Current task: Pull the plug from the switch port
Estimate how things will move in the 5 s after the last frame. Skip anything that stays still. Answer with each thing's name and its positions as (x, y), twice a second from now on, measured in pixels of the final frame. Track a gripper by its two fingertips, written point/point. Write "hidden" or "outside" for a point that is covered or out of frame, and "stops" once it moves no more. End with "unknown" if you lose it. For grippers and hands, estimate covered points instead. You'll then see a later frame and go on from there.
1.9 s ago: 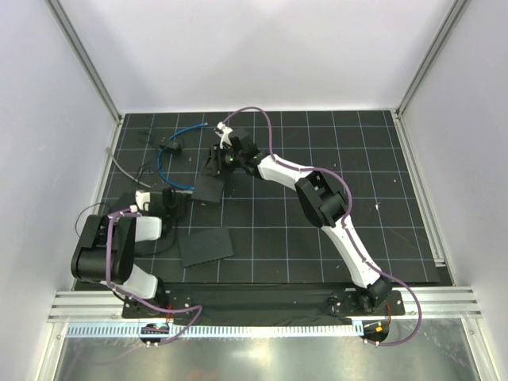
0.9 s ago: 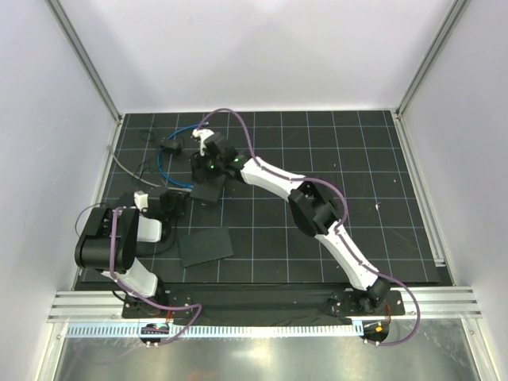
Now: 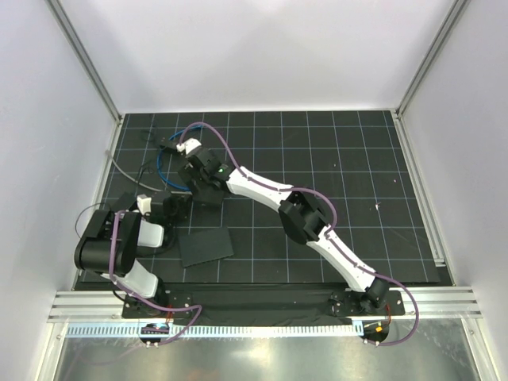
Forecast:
grey ethernet cable: (144, 186) (144, 186) (143, 186) (143, 186) (143, 186) (143, 186) (141, 197) stops
blue ethernet cable: (161, 152) (161, 153) (161, 154) (161, 154) (161, 154) (161, 154) (152, 162) stops
right gripper: (191, 186)/(202, 197) (191, 186)/(202, 197) (186, 189)/(197, 200) (187, 189)/(198, 201) (197, 193)/(214, 209) (196, 196)/(214, 214) (212, 178)/(226, 199) (195, 176)/(208, 198) (191, 174)/(203, 195) (188, 176)/(199, 196) (187, 176)/(198, 197)

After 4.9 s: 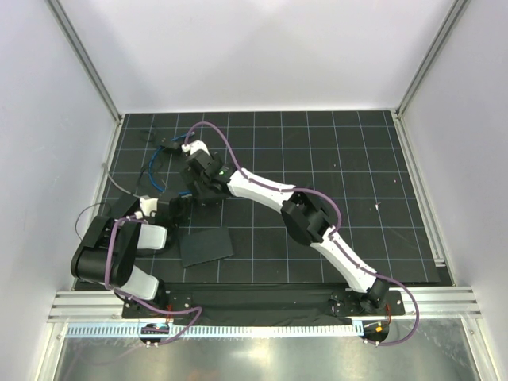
left gripper: (191, 195)/(192, 200) (191, 196)/(192, 201) (189, 197)/(189, 203) (182, 196)/(182, 204) (168, 180)/(167, 190) (152, 164)/(149, 175) (153, 161)/(150, 173) (163, 167)/(160, 178) (189, 187)/(187, 196) (194, 194)/(195, 200) (194, 194)/(197, 198)
right gripper: (187, 176)/(198, 197) (186, 178)/(197, 199) (185, 179)/(197, 199) (186, 179)/(199, 199) (187, 178)/(200, 198) (189, 174)/(203, 195) (191, 172)/(205, 193) (193, 170)/(207, 191) (200, 167)/(211, 189) stops

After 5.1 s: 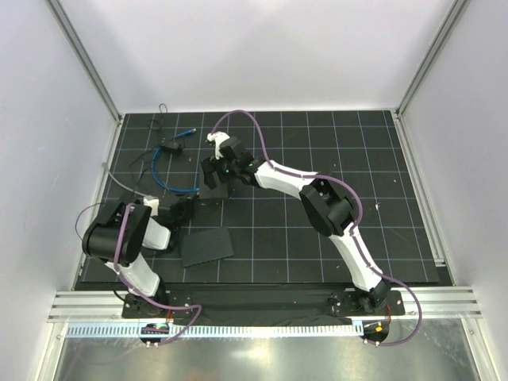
grey ethernet cable: (144, 195) (144, 195) (144, 194) (144, 194) (144, 194) (144, 194) (144, 194) (143, 177) (132, 164) (124, 165) (126, 161)
left gripper: (194, 194)/(198, 198) (195, 193)/(198, 197) (195, 192)/(198, 196) (195, 192)/(198, 196) (195, 192)/(198, 196) (194, 193)/(197, 197) (194, 194)/(196, 198) (186, 179)/(186, 183) (172, 172)/(172, 176) (163, 176)/(162, 180) (161, 175)/(159, 179)
right gripper: (202, 165)/(212, 187) (202, 165)/(212, 187) (199, 167)/(210, 189) (193, 172)/(205, 193) (188, 177)/(200, 197) (188, 179)/(200, 198) (190, 176)/(202, 196) (210, 173)/(219, 195) (217, 170)/(223, 193) (218, 166)/(224, 189) (218, 166)/(224, 188)

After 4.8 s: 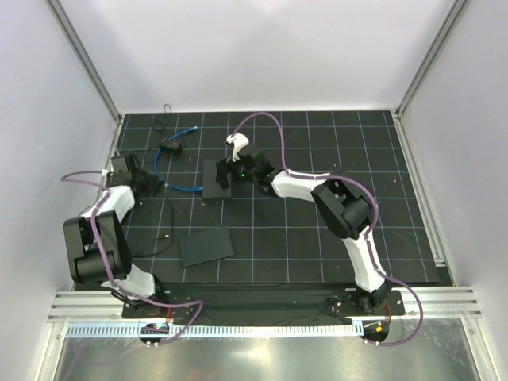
grey ethernet cable: (125, 169) (127, 142) (138, 168) (147, 193) (147, 193) (147, 193) (147, 193) (150, 190) (161, 175) (198, 136) (260, 99)
black power adapter: (171, 146) (171, 146) (171, 146) (171, 146) (171, 146) (171, 146) (171, 146) (171, 146) (171, 146) (172, 147) (189, 159)
left gripper: (164, 182)/(162, 186) (154, 159)/(152, 165) (158, 144)/(153, 154) (160, 156)/(153, 169) (157, 173)/(151, 187) (159, 176)/(153, 190) (160, 177)/(154, 190) (161, 178)/(154, 191) stops
right gripper: (218, 166)/(224, 188) (218, 165)/(224, 188) (219, 165)/(224, 188) (211, 167)/(217, 188) (180, 193)/(192, 207) (177, 198)/(188, 211) (179, 197)/(187, 205) (187, 196)/(193, 203) (200, 185)/(204, 190) (232, 155)/(235, 160) (279, 126)/(283, 130)

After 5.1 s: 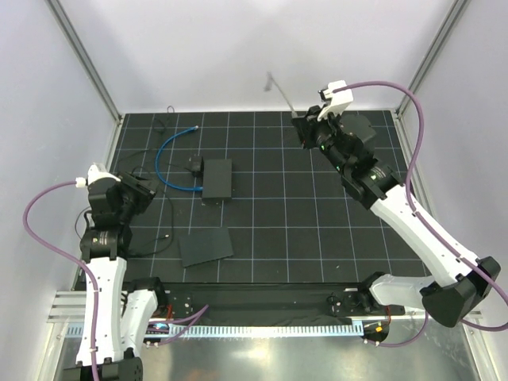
grey ethernet cable: (279, 89) (297, 123) (302, 155) (303, 172) stops
black power adapter: (195, 164) (195, 164) (195, 164) (195, 164) (195, 164) (191, 159) (181, 148) (172, 145) stops
left gripper: (160, 182)/(153, 194) (163, 184)/(157, 196) (169, 184)/(163, 194) (178, 175)/(172, 184) (185, 162)/(181, 168) (176, 145)/(175, 150) (164, 122)/(163, 127) (164, 133)/(161, 144) (174, 155)/(170, 166) (191, 178)/(189, 189) (197, 187)/(196, 196)
right gripper: (293, 117)/(297, 121) (305, 150)/(309, 153) (307, 162)/(317, 186) (282, 138)/(287, 162) (242, 146)/(252, 156) (238, 148)/(249, 157) (237, 150)/(248, 158) (235, 156)/(246, 163) (235, 159)/(245, 166) stops

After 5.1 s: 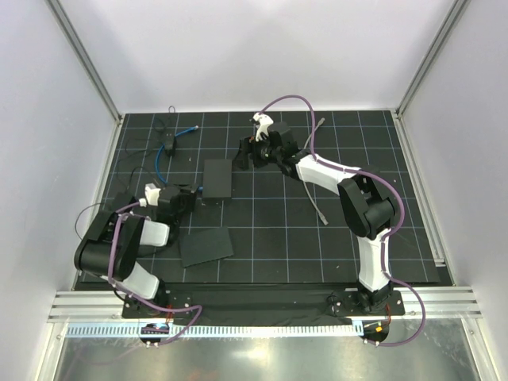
right gripper: (234, 162)/(245, 169) (234, 162)/(245, 169) (234, 162)/(245, 169) (234, 163)/(245, 170) (233, 164)/(245, 171) (226, 165)/(237, 173) (210, 168)/(221, 181) (197, 171)/(210, 189) (191, 175)/(204, 194) stops

